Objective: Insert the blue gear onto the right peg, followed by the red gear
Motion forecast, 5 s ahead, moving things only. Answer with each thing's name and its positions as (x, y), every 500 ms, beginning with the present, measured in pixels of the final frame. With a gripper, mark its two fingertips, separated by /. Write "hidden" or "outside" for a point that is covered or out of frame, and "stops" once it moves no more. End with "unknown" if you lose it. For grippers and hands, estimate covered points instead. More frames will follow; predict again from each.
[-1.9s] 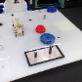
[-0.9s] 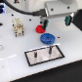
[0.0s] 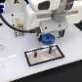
blue gear: (48, 39) (48, 39) (50, 38) (53, 36) (53, 34) (53, 35) (51, 41) (50, 44) (51, 46) stops
robot gripper: (41, 41)/(61, 37) (40, 42)/(59, 38) (43, 41)/(57, 38) (45, 39)/(60, 36) (45, 38)/(61, 34) (44, 38)/(61, 35) (42, 45)/(59, 41) (41, 48)/(59, 44) (42, 49)/(59, 46) stops

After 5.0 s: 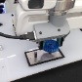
blue gear: (51, 46) (52, 45) (52, 47) (52, 47) (51, 49) (51, 51) (51, 53) stops
robot gripper: (42, 49)/(60, 46) (43, 48)/(60, 45) (43, 50)/(60, 47) (43, 51)/(60, 47) (43, 53)/(60, 49) (42, 55)/(59, 51) (41, 56)/(61, 52) (40, 51)/(63, 47) (40, 41)/(62, 37) (39, 31)/(60, 27) (35, 30)/(56, 27)

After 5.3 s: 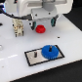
red gear: (41, 29) (41, 29) (41, 28) (42, 28) (43, 27) (46, 25) (48, 24) (52, 28) (55, 36) (56, 44) (54, 46)
robot gripper: (33, 30)/(53, 27) (32, 32)/(50, 28) (34, 31)/(50, 28) (36, 30)/(49, 27) (38, 29)/(48, 27) (40, 28)/(51, 26) (41, 27)/(54, 25) (45, 31)/(58, 28) (47, 39)/(61, 36) (48, 47)/(62, 44) (47, 49)/(61, 46)

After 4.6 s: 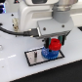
red gear: (55, 45) (54, 46) (53, 44) (52, 45) (52, 44) (52, 43) (52, 45) (52, 46) (51, 48) (51, 49) (51, 50)
robot gripper: (48, 48)/(61, 45) (47, 49)/(60, 46) (46, 48)/(60, 45) (45, 48)/(59, 45) (45, 47)/(59, 44) (45, 47)/(59, 44) (44, 48)/(58, 45) (44, 49)/(58, 46) (44, 51)/(58, 48) (44, 52)/(57, 49) (44, 53)/(57, 50)

